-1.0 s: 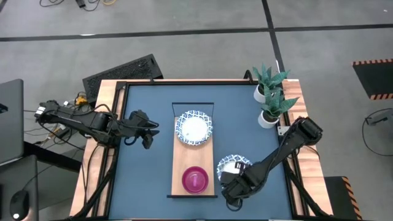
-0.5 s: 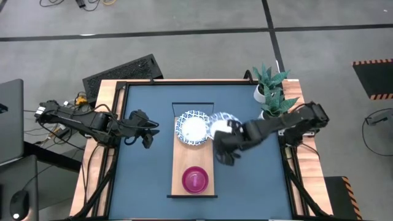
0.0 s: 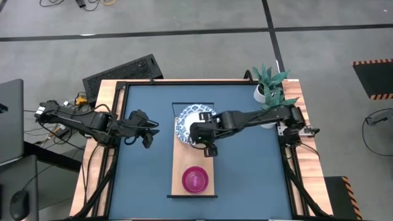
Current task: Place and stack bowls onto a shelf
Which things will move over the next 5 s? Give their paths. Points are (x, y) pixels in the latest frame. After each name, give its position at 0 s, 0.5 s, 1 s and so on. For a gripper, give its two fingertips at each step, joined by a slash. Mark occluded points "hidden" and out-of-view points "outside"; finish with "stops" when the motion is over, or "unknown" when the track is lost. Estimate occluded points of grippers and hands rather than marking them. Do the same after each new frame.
robot's left gripper: (156, 126)/(159, 131) (156, 126)/(159, 131) (156, 126)/(159, 131) (158, 125)/(161, 129) (158, 124)/(161, 130) (165, 129)/(165, 136) (152, 129)/(149, 135) (146, 127)/(142, 132) (139, 125)/(136, 131) (151, 134)/(148, 139) (154, 137)/(152, 143)
robot's right gripper: (200, 137)/(200, 137) (196, 140)/(196, 140) (196, 142)/(195, 138) (195, 143)/(194, 133) (245, 135)/(246, 123) (269, 132)/(270, 123) (271, 145)/(270, 138) (281, 157)/(273, 147) (268, 131)/(264, 123) (253, 134)/(251, 128) (246, 129)/(247, 123)

